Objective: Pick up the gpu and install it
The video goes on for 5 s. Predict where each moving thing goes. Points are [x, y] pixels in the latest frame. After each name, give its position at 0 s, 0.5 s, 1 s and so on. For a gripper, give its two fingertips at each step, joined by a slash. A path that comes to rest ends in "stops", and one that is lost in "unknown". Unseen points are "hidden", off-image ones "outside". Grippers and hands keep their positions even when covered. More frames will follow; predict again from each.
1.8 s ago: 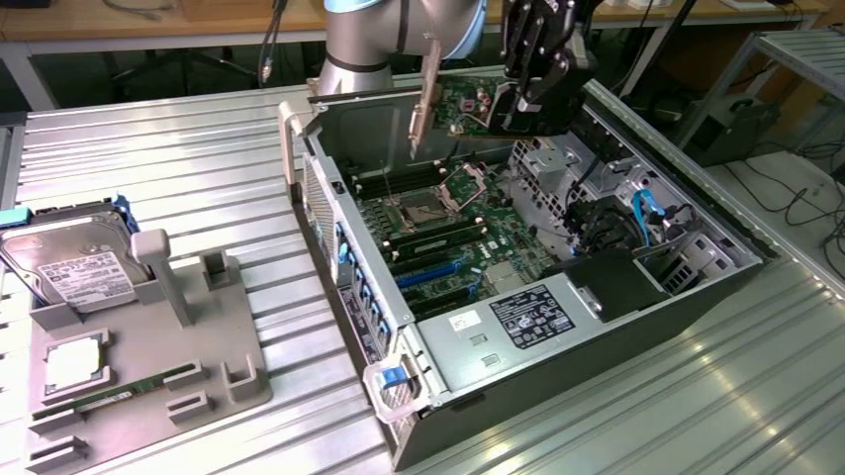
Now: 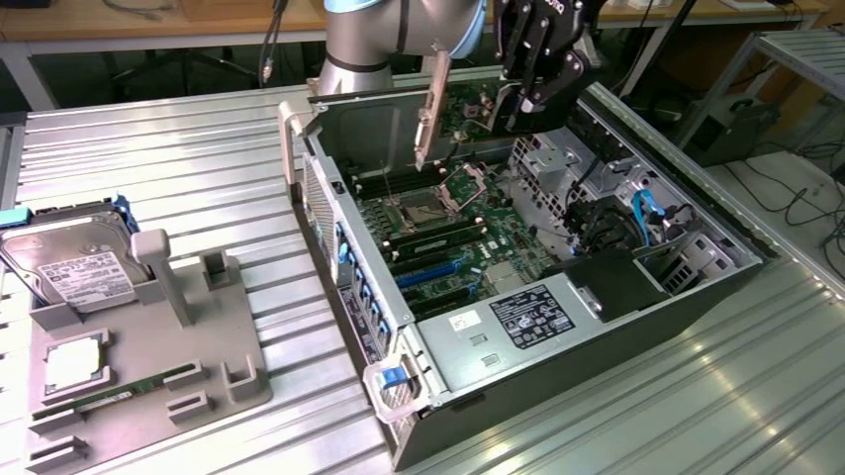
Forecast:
green graphics card: [502, 110] [502, 111] [503, 112] [504, 113] [503, 116] [501, 121] [499, 126] [496, 131] [494, 136] [490, 141] [485, 146]
gripper: [506, 115]/[516, 127] [506, 116]/[516, 127] [505, 116]/[517, 127] [505, 116]/[518, 127] [505, 117]/[518, 128] [503, 122]/[516, 132] [501, 127]/[513, 138] [500, 135]/[511, 147] [500, 143]/[510, 154] [499, 146]/[509, 157] [498, 150]/[507, 162]

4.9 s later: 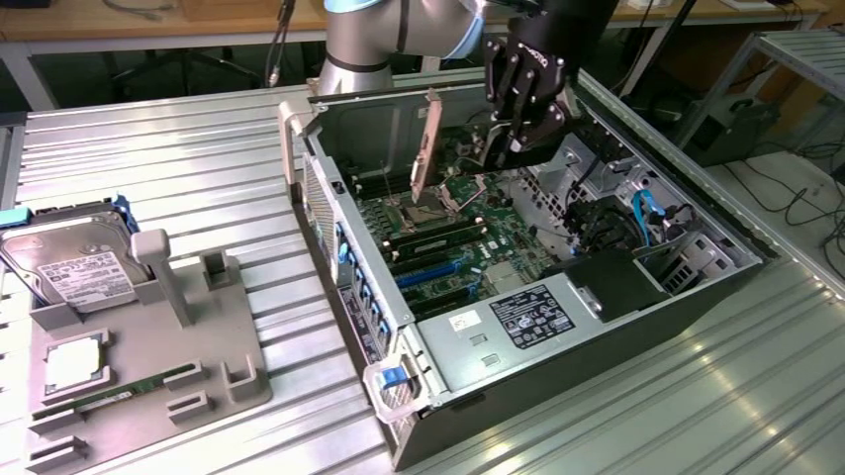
green graphics card: [486, 145] [483, 148] [479, 153] [476, 160] [473, 167] [470, 171] [467, 173] [464, 176] [461, 180] [457, 185] [453, 190]
gripper: [498, 149]/[507, 160] [497, 154]/[505, 166] [494, 158]/[501, 170] [486, 164]/[492, 176] [482, 172]/[491, 183] [480, 175]/[488, 187] [476, 177]/[484, 188] [473, 179]/[481, 190] [472, 182]/[480, 193] [469, 186]/[477, 197] [463, 191]/[470, 202]

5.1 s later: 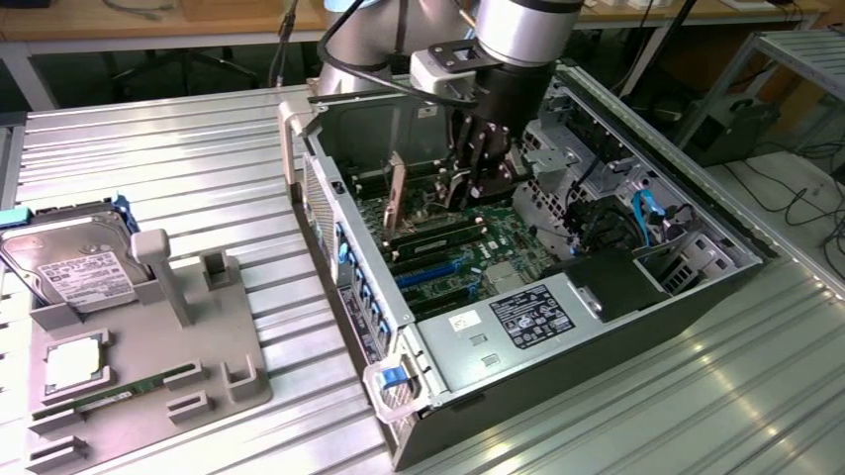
green graphics card: [452, 191] [448, 196] [445, 201] [445, 208] [445, 215] [443, 220] [441, 225] [441, 228] stops
gripper: [462, 192]/[469, 203] [459, 197]/[467, 208] [452, 203]/[459, 214] [450, 210]/[457, 221] [451, 215]/[458, 226] [449, 217]/[456, 229] [447, 224]/[454, 235] [449, 228]/[456, 240] [446, 230]/[453, 241] stops

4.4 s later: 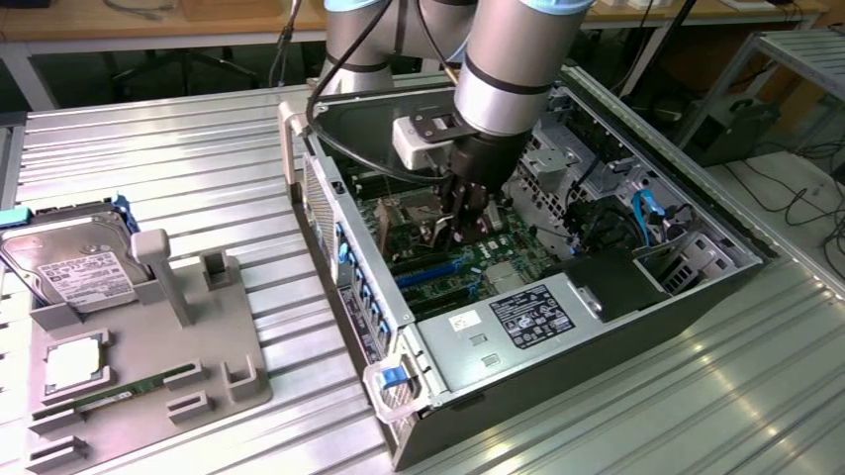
green graphics card: [441, 232] [441, 233] [440, 234] [440, 234] [440, 236] [439, 238] [438, 241] [434, 245] [431, 247] [429, 249] [427, 256]
gripper: [446, 233]/[453, 245] [446, 235]/[453, 247] [446, 235]/[452, 247] [446, 236]/[453, 248] [446, 236]/[453, 248] [447, 238]/[454, 250] [445, 240]/[452, 252] [443, 244]/[449, 256] [440, 247]/[446, 259] stops

